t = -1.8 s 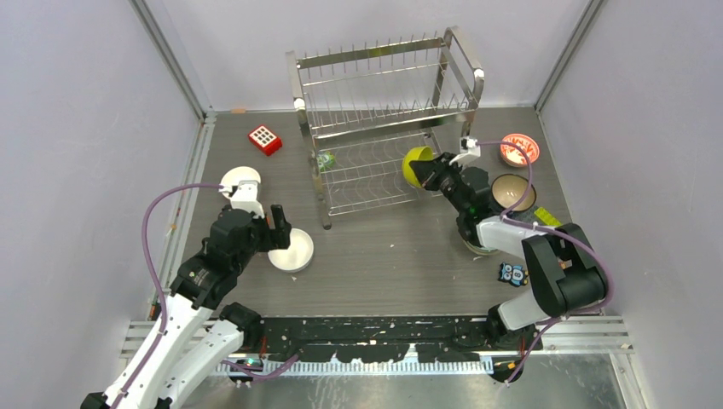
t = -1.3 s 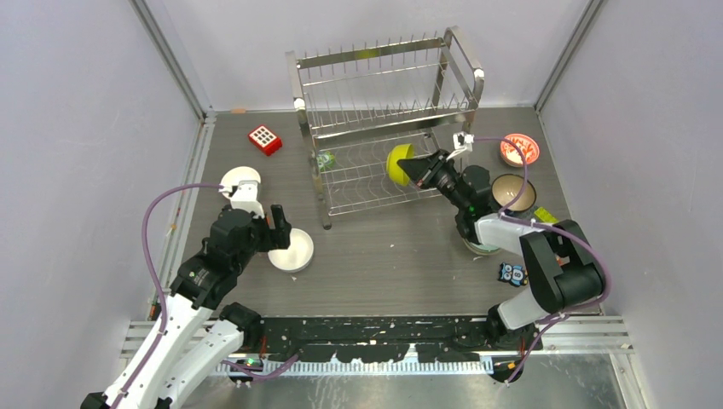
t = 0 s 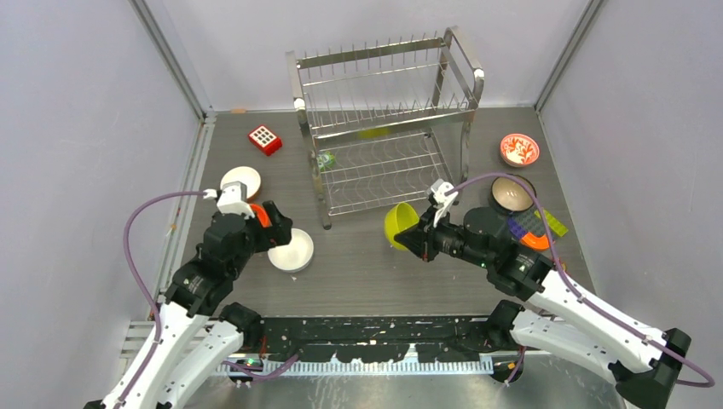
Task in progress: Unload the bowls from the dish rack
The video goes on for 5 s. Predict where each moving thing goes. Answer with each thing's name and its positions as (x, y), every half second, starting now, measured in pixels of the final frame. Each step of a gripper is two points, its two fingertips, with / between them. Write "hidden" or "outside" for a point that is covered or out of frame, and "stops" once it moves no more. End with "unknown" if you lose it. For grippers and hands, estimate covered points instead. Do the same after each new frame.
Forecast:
yellow-green bowl: (401, 225) (393, 233) (392, 238) (391, 246) (390, 251) (388, 251) (388, 250) (386, 249) (372, 246) (349, 246) (344, 250)
robot's left gripper: (257, 226)/(290, 220) (281, 233)/(310, 231) (305, 240)/(333, 247) (334, 239)/(363, 253) (341, 231)/(370, 243) (347, 236)/(372, 247) (352, 239)/(369, 246) (360, 243)/(366, 245) (356, 243)/(357, 243) (322, 237)/(323, 237) (324, 242)/(325, 242)
robot's right gripper: (396, 236)/(397, 235) (386, 251)/(387, 250) (380, 261)/(381, 259) (384, 277)/(385, 275) (385, 278)/(385, 276) (384, 279)/(383, 276) (383, 278)/(382, 276) (381, 276)/(381, 274) (372, 285)/(378, 251) (384, 223)/(421, 201) (386, 232)/(409, 232)

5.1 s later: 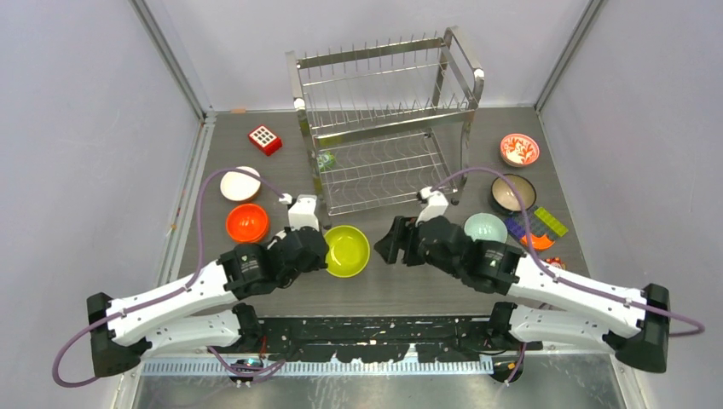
yellow-green bowl: (345, 251) (345, 251) (346, 250) (348, 251) (366, 255) (409, 237) (408, 244) (383, 254) (377, 255) stops
robot's left gripper: (325, 246)/(326, 246) (326, 249)/(327, 249) (326, 248)/(327, 248) (325, 248)/(329, 248) (300, 242)/(335, 241) (273, 235)/(309, 237) (289, 237)/(324, 242) (333, 233)/(366, 243) (350, 245)/(365, 250) (354, 250)/(355, 250) (353, 249)/(354, 249)
robot's right gripper: (376, 245)/(399, 243) (362, 239)/(378, 237) (365, 243)/(375, 241) (368, 243)/(369, 243) (386, 245)/(387, 245) (434, 230)/(435, 230) (431, 239)/(432, 239) (404, 245)/(405, 245) (397, 245)/(398, 245) (394, 247)/(395, 247) (384, 249)/(396, 246)

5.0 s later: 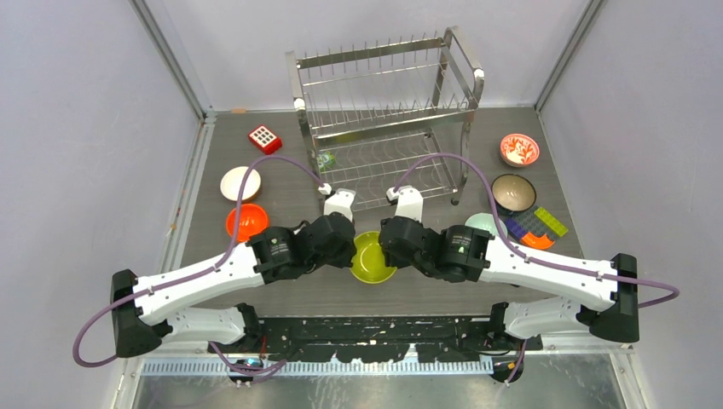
yellow-green bowl: (372, 256) (369, 253) (387, 249) (422, 242) (425, 237) (418, 233) (421, 235) (422, 240) stops
robot's left gripper: (353, 249)/(354, 249) (349, 246)/(350, 247) (334, 243)/(364, 248) (297, 238)/(331, 243) (277, 242)/(312, 247) (262, 237)/(297, 240) stops
robot's right gripper: (384, 249)/(396, 246) (390, 252)/(396, 251) (401, 251)/(402, 250) (460, 238)/(460, 239) (444, 246)/(445, 246) (438, 242)/(438, 242) (442, 245)/(442, 245) (441, 248)/(442, 248) stops

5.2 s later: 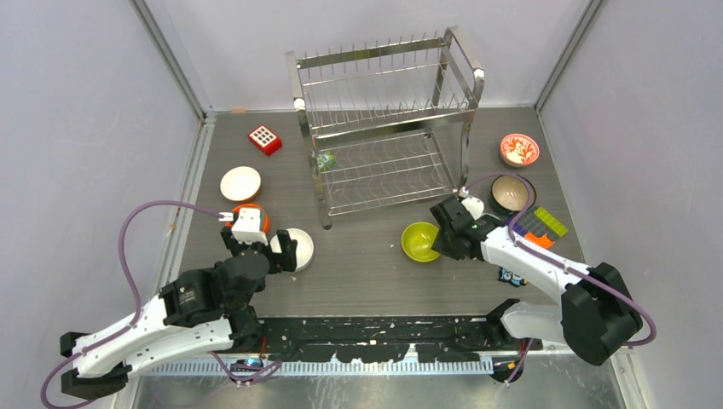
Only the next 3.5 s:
robot's left gripper: (261, 237)/(296, 240) (261, 237)/(296, 240) (261, 237)/(296, 240) (268, 239)/(305, 245) (276, 233)/(315, 228) (264, 218)/(306, 216) (228, 205)/(273, 207) (230, 215)/(273, 218)
robot's right gripper: (437, 248)/(445, 251) (438, 248)/(445, 251) (439, 235)/(452, 239) (447, 193)/(479, 202) (469, 178)/(499, 190) (468, 153)/(503, 169) (473, 137)/(507, 156) (483, 185)/(515, 201)

